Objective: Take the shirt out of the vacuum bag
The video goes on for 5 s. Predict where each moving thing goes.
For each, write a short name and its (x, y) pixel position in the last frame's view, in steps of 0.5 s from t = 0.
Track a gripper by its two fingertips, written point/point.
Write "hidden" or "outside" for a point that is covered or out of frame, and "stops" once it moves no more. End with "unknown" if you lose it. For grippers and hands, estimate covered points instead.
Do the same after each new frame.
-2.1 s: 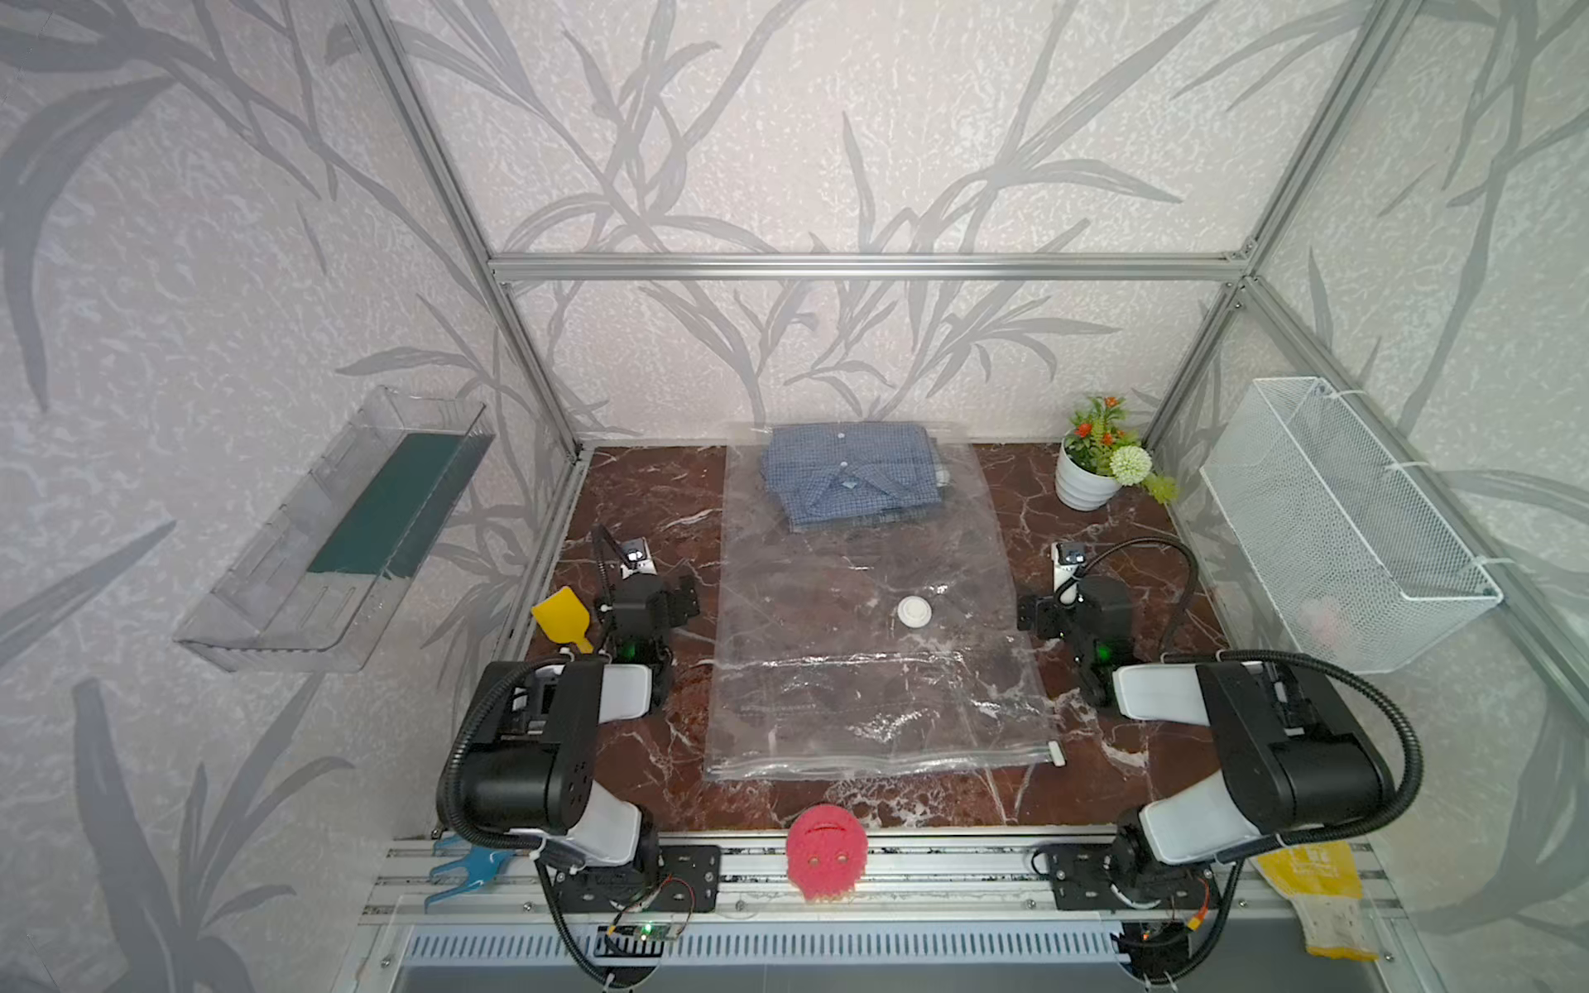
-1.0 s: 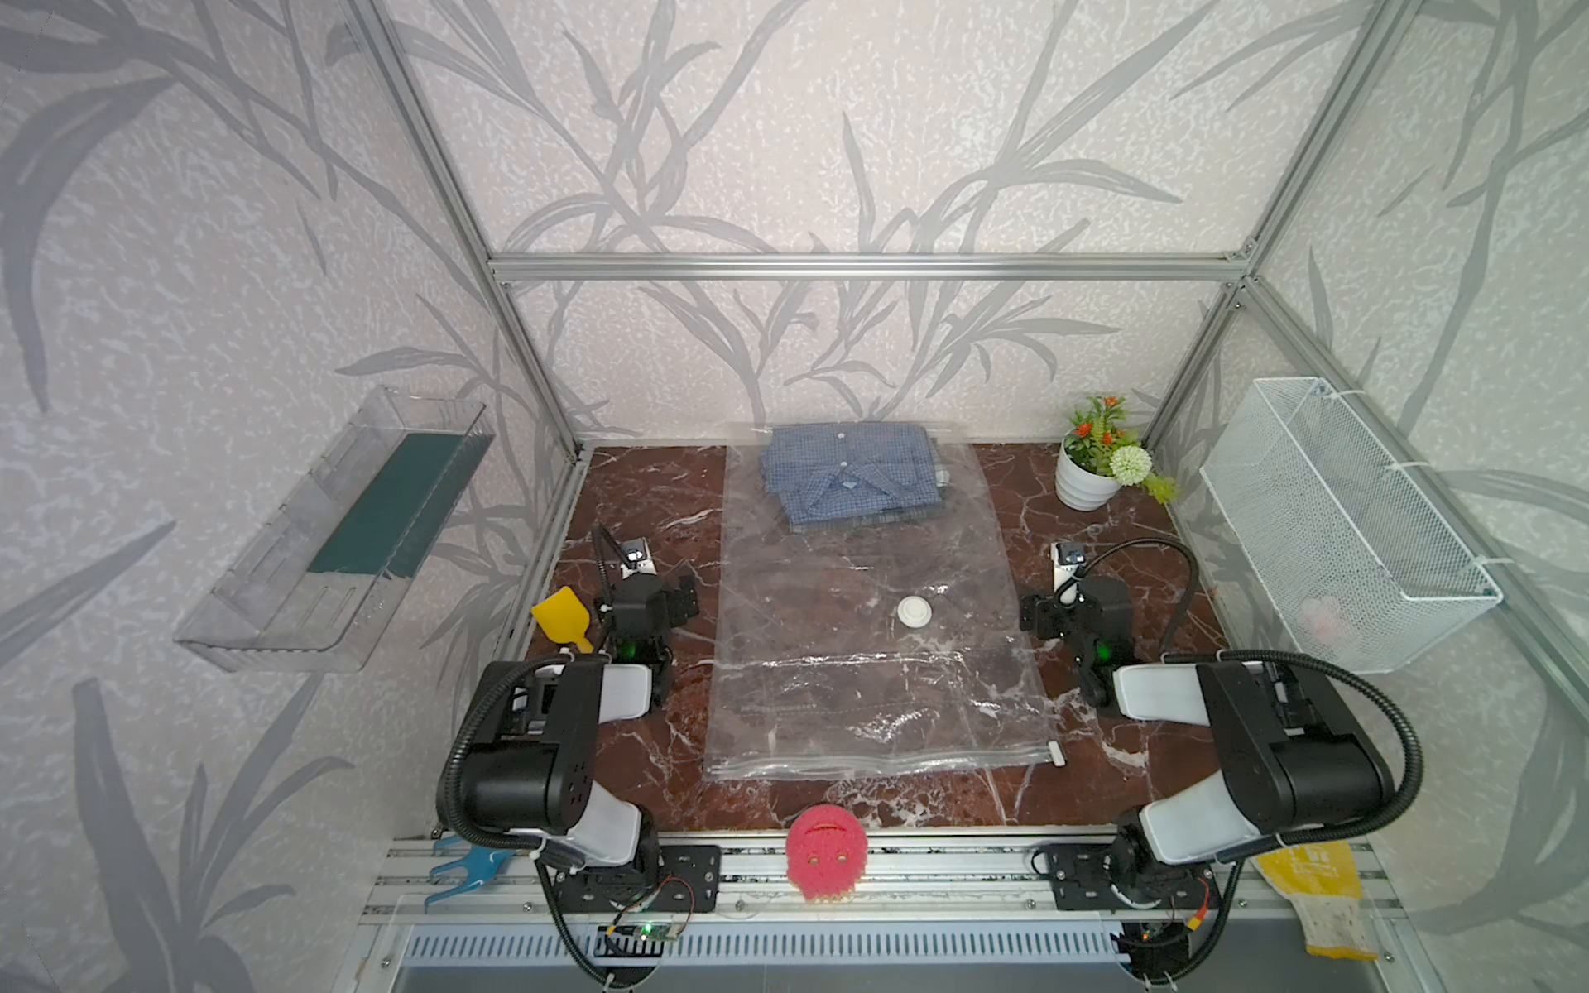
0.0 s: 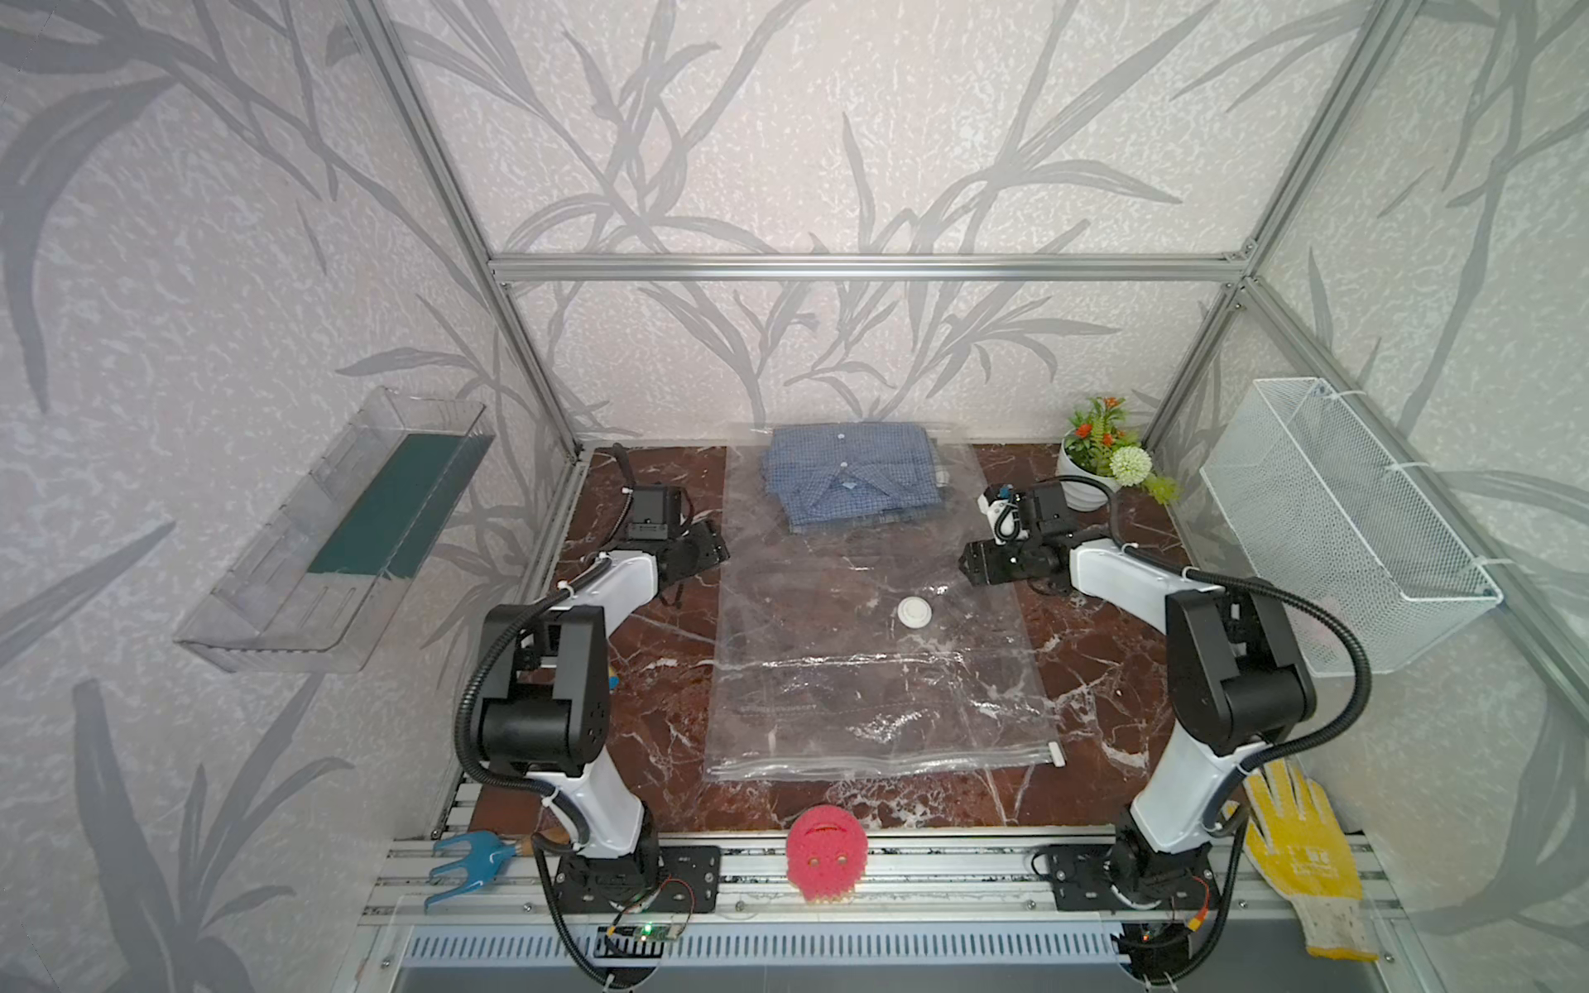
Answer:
clear plastic vacuum bag: (871, 613) (871, 613) (870, 613) (857, 608) (806, 604) (790, 603) (782, 626) stops
blue checked shirt: (852, 472) (852, 472) (850, 472) (840, 476) (760, 481) (738, 485) stops
robot's left gripper: (685, 558)/(722, 541) (706, 571)/(744, 551) (722, 570)/(750, 555) (722, 565)/(723, 565) (664, 595)/(664, 594) (647, 581)/(665, 566) (720, 565)/(752, 567) (772, 696)/(785, 731) (784, 760)/(782, 802) (776, 754)/(774, 784) (783, 756)/(783, 757)
robot's right gripper: (961, 563)/(998, 558) (967, 529)/(1007, 534) (967, 531)/(1003, 542) (924, 532)/(936, 535) (839, 503)/(850, 503) (821, 489)/(848, 491) (911, 462)/(951, 456) (950, 588)/(996, 585) (958, 579)/(1004, 581) (939, 583)/(980, 590) (891, 536)/(923, 542)

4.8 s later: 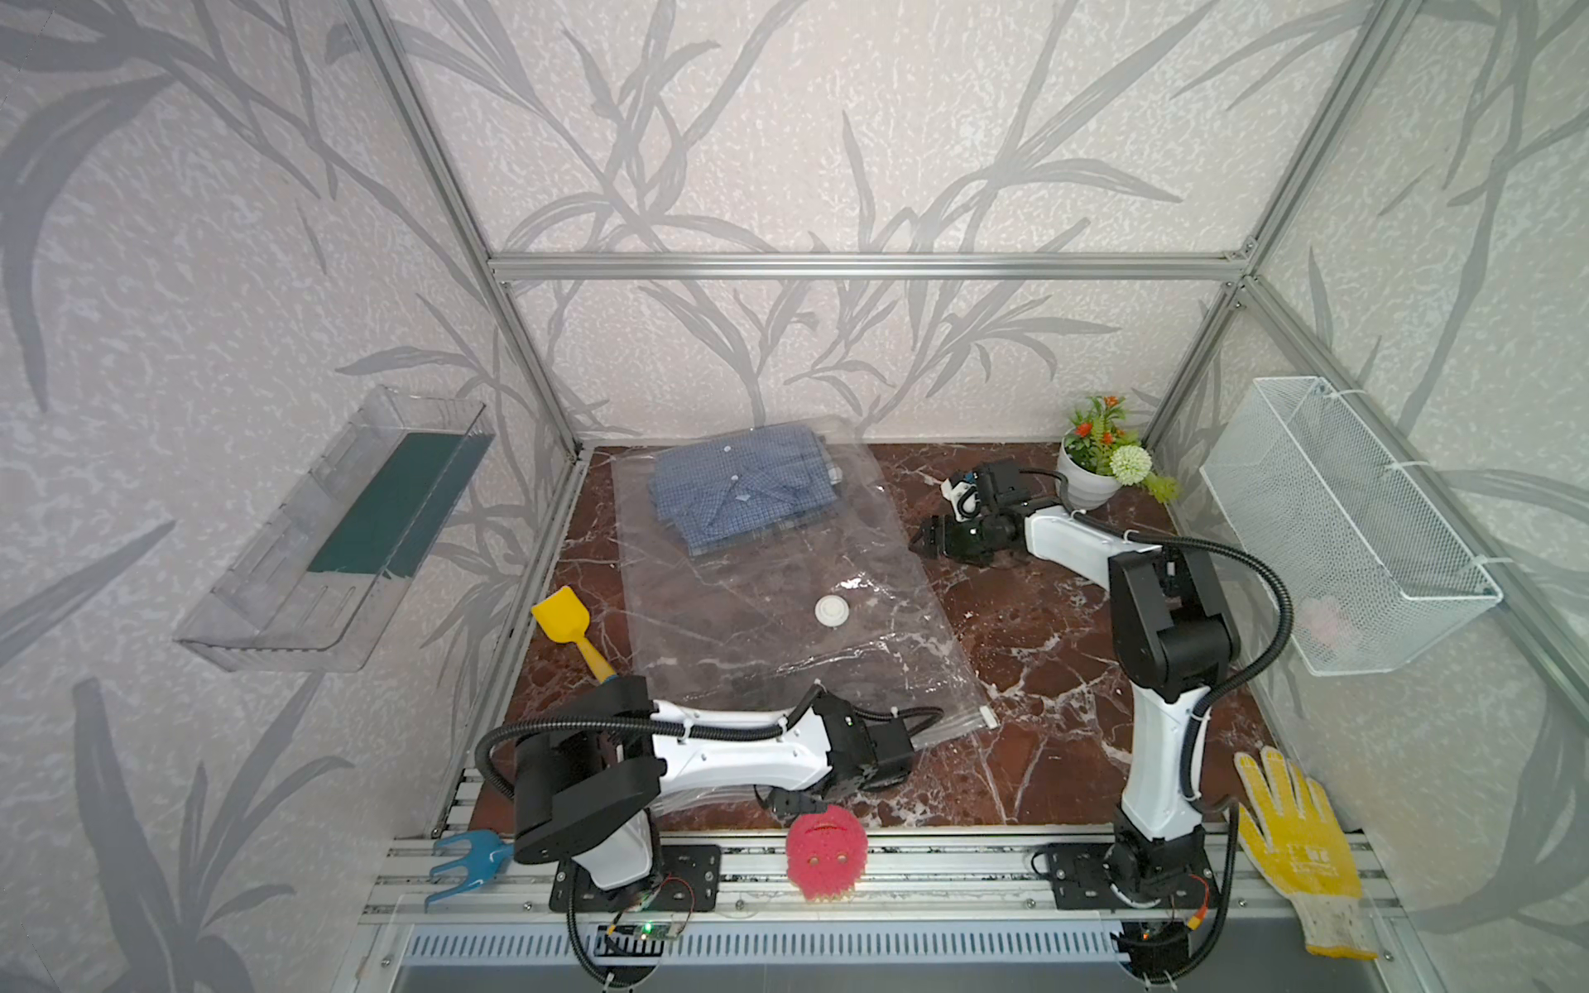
clear plastic vacuum bag: (782, 626) (786, 619) (774, 611) (773, 607) (775, 598) (775, 577) (775, 570) (775, 567) (777, 562) stops
blue checked shirt: (742, 487) (734, 491) (703, 507) (680, 521) stops
robot's left gripper: (778, 765)/(778, 766) (804, 724)/(804, 725) (822, 699)/(823, 700) (836, 669)/(836, 670) (838, 641)/(839, 641) (856, 592)/(857, 593) (881, 586)/(882, 587) (882, 578)/(882, 578) (905, 554)/(905, 555) (934, 550)/(935, 551) (948, 557)/(948, 557)
robot's right gripper: (909, 547)/(944, 554) (854, 512)/(878, 518) (799, 499)/(818, 505) (780, 495)/(804, 503) (903, 412)/(935, 418) (961, 605)/(992, 610) (919, 591)/(945, 601) (899, 595)/(921, 608) (857, 584)/(877, 597) (804, 561)/(826, 584) (759, 543)/(779, 565)

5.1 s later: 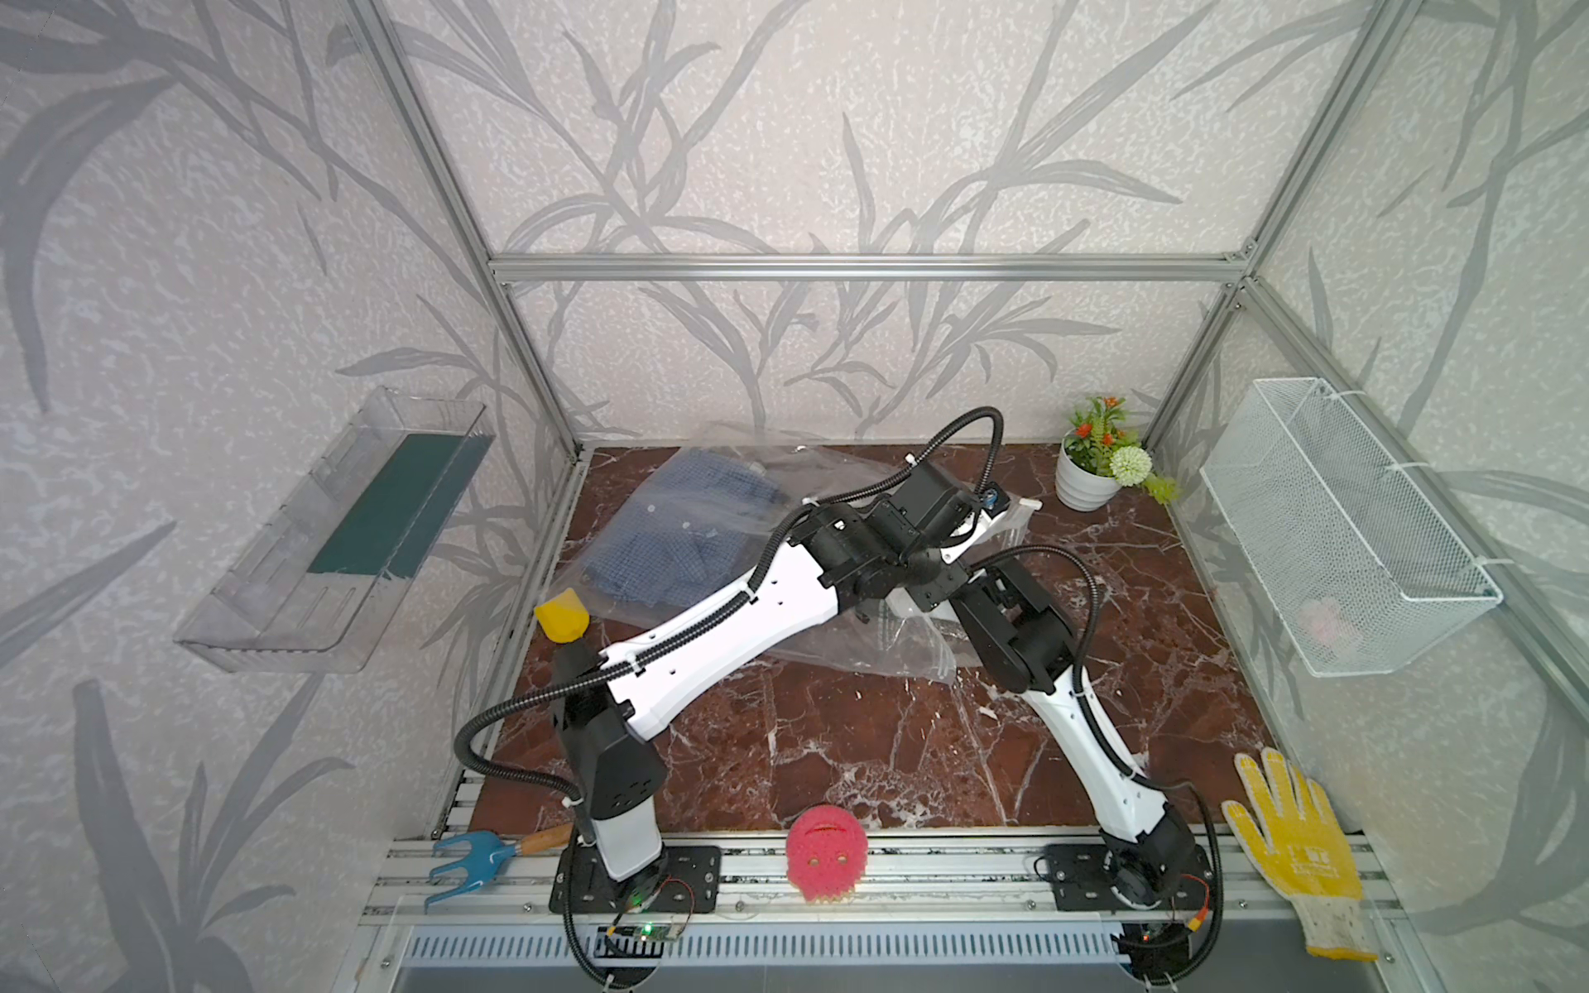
clear plastic vacuum bag: (787, 559) (785, 561) (804, 573) (842, 559) (858, 561) (860, 561) (864, 562) (869, 566) (871, 585) (864, 591) (865, 601)
blue checked shirt: (680, 531) (678, 534) (693, 534) (735, 536) (758, 539) (761, 540) (769, 547) (786, 560) (852, 600) (943, 632) (970, 648)
robot's left gripper: (949, 560)/(949, 561) (947, 562)/(955, 574) (745, 495)/(796, 512) (657, 540)/(693, 524) (678, 529)/(696, 519) (698, 523)/(698, 523) stops
robot's right gripper: (751, 536)/(771, 558) (715, 529)/(738, 548) (728, 539)/(731, 542) (797, 542)/(801, 544) (828, 556)/(831, 557) (830, 559)/(834, 560) (830, 560)/(833, 561) (848, 581)/(851, 581) (918, 624)/(921, 626) (1021, 655)/(1025, 657) (1045, 676)/(1050, 679)

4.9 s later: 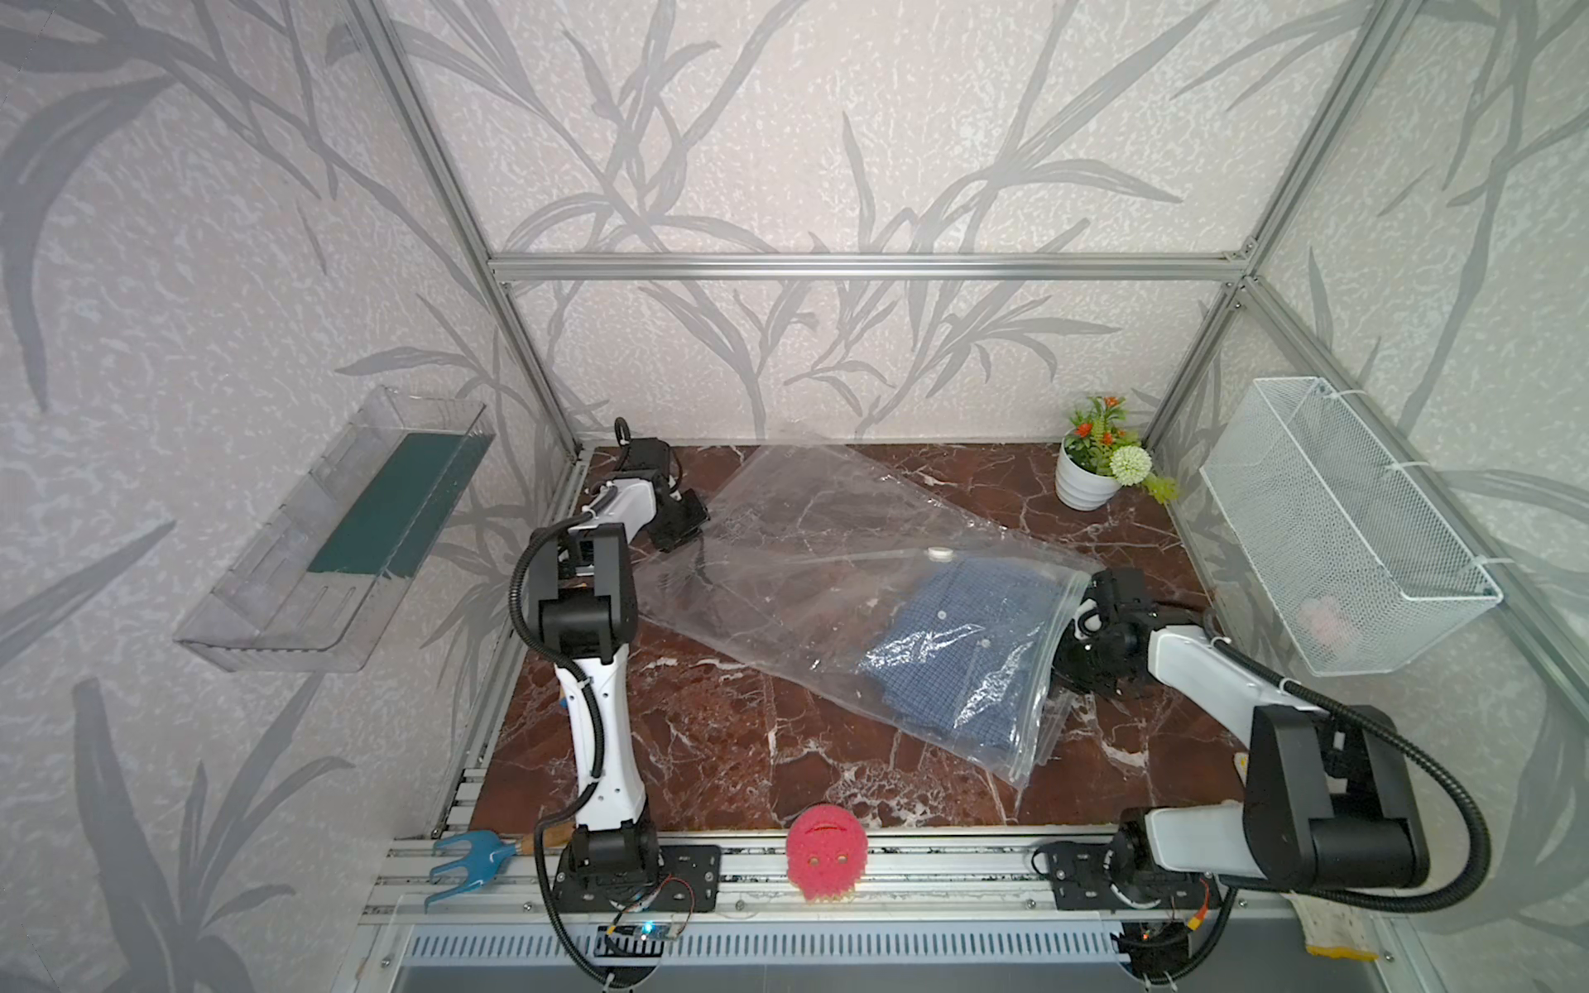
clear plastic vacuum bag: (864, 598) (872, 614) (874, 618) (874, 618) (874, 618) (874, 618) (853, 608) (786, 581) (732, 556) (719, 551) (718, 551)
blue checked shirt: (968, 648) (976, 647) (978, 645) (978, 645) (978, 645) (978, 645) (950, 636) (872, 603) (815, 574) (802, 561) (802, 559)
robot's left gripper: (699, 533)/(700, 532) (696, 533)/(702, 530) (649, 506)/(676, 488) (620, 608)/(654, 577) (622, 642)/(651, 605) (642, 599)/(651, 586) (640, 557)/(640, 557) (622, 497)/(626, 492) (644, 463)/(666, 449) (729, 519)/(759, 512) (835, 579)/(870, 590)
robot's right gripper: (1043, 674)/(1047, 677) (1058, 669)/(1098, 695) (1097, 617)/(1141, 652) (1062, 621)/(1104, 653) (1057, 621)/(1099, 651) (1059, 632)/(1097, 659) (1020, 640)/(1052, 660) (940, 583)/(966, 604) (872, 544)/(892, 566) (857, 520)/(890, 547) (969, 541)/(1016, 560)

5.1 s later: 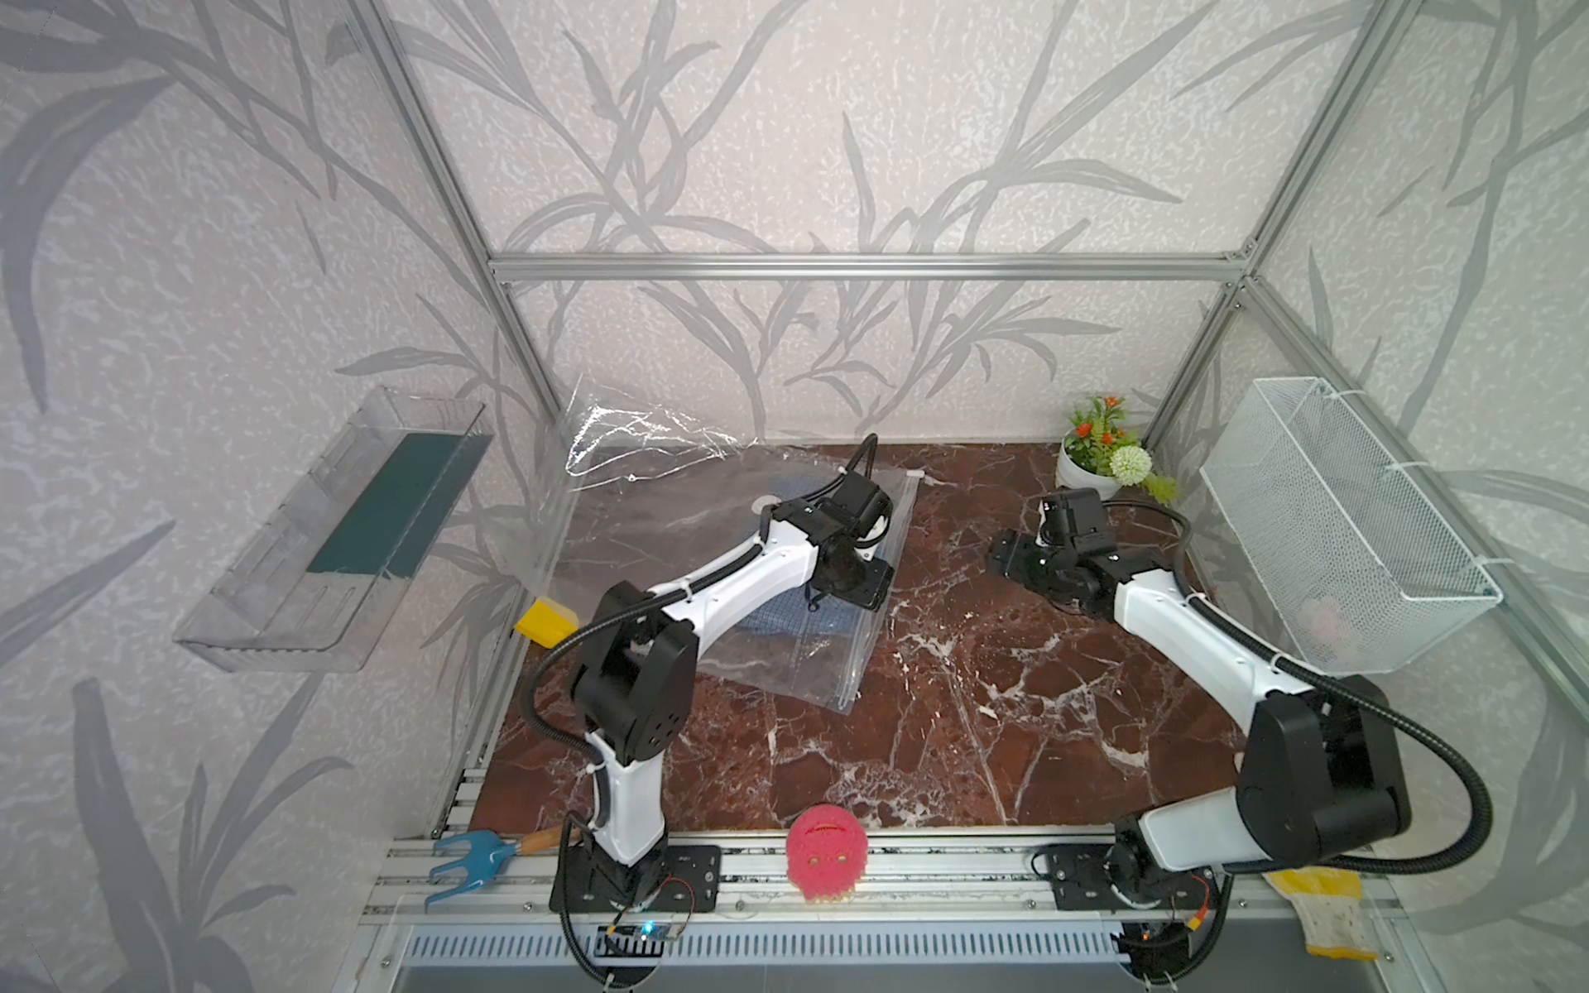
blue checked shirt: (802, 559) (802, 559) (802, 559) (802, 559) (799, 561) (799, 561) (798, 563) (797, 566) (802, 566) (803, 566) (835, 572)
robot's left gripper: (846, 583)/(880, 596) (855, 564)/(887, 587) (854, 572)/(863, 580) (846, 557)/(847, 557) (838, 532)/(839, 532) (838, 534)/(838, 534) (838, 538)/(838, 538) (829, 546)/(829, 546) stops
robot's right gripper: (987, 554)/(1034, 574) (1012, 588)/(1059, 612) (997, 589)/(1038, 610) (925, 587)/(954, 599) (863, 565)/(884, 578) (848, 556)/(866, 569) (843, 557)/(853, 564) (864, 551)/(866, 552) (857, 550)/(878, 560) (864, 562)/(866, 564) (901, 541)/(903, 543)

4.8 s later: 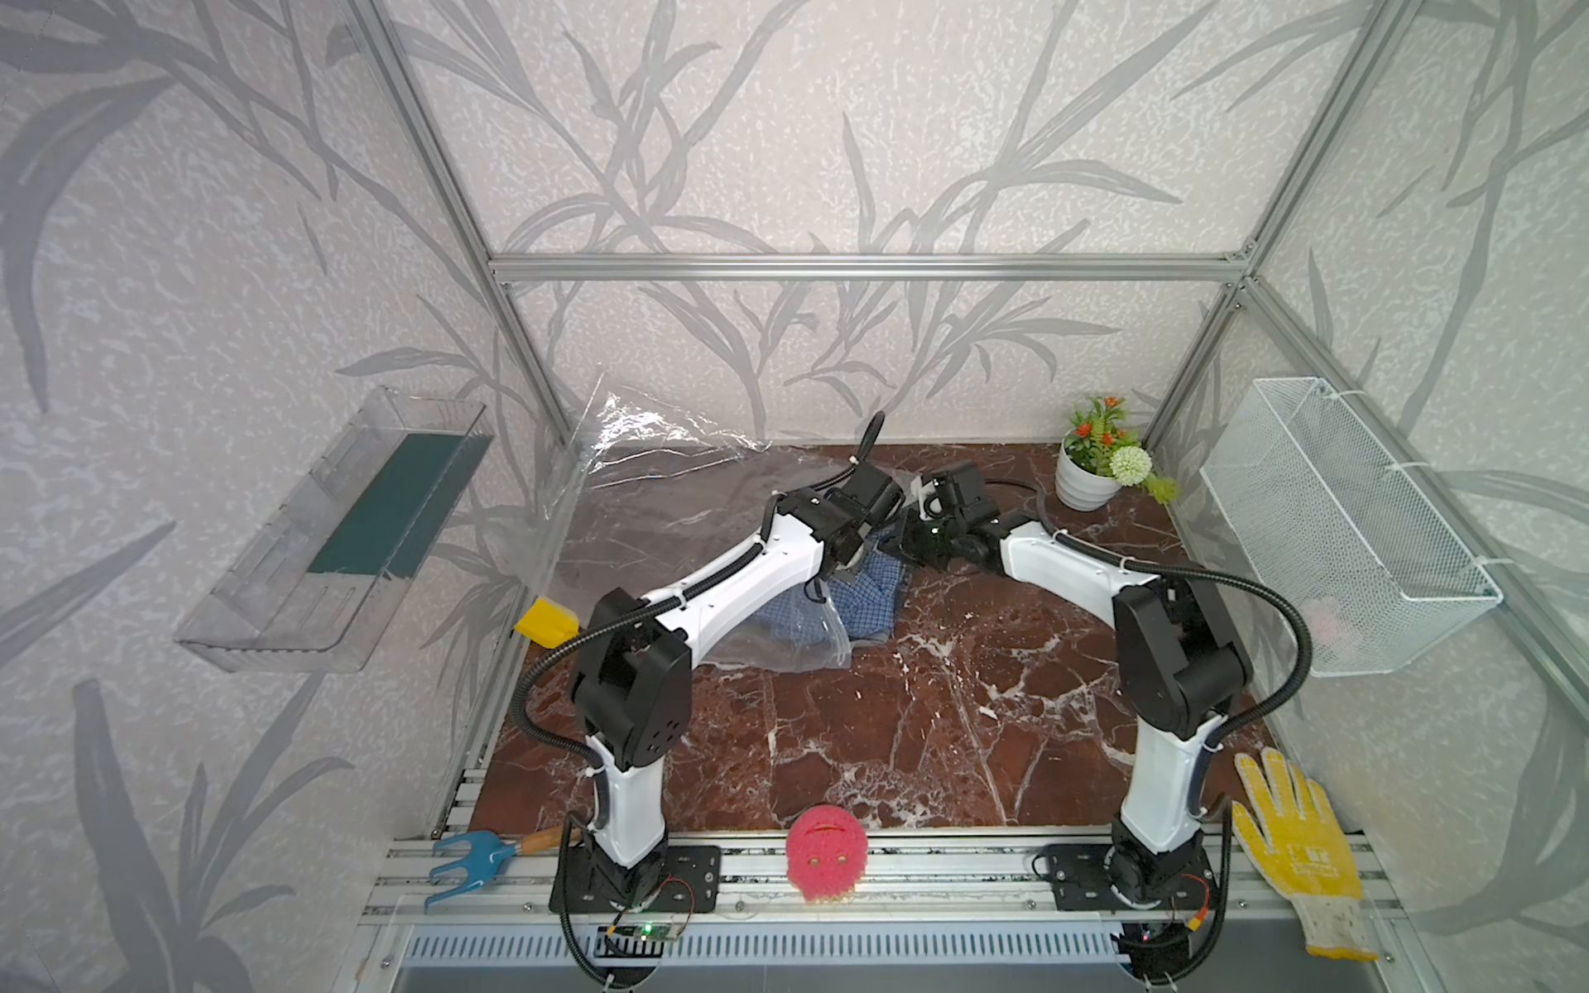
blue checked shirt: (817, 568) (865, 577) (959, 601) (1000, 610) (1014, 606) (1026, 603) stops
robot's right gripper: (881, 544)/(883, 545) (919, 543)/(922, 545) (1017, 561)/(1020, 563) (1081, 620)/(1084, 621) (1071, 599)/(1075, 600) (1071, 562)/(1108, 571) (988, 541)/(1019, 547) (910, 567)/(936, 578) (902, 574)/(926, 589) (904, 576)/(913, 582) (908, 580)/(910, 582)

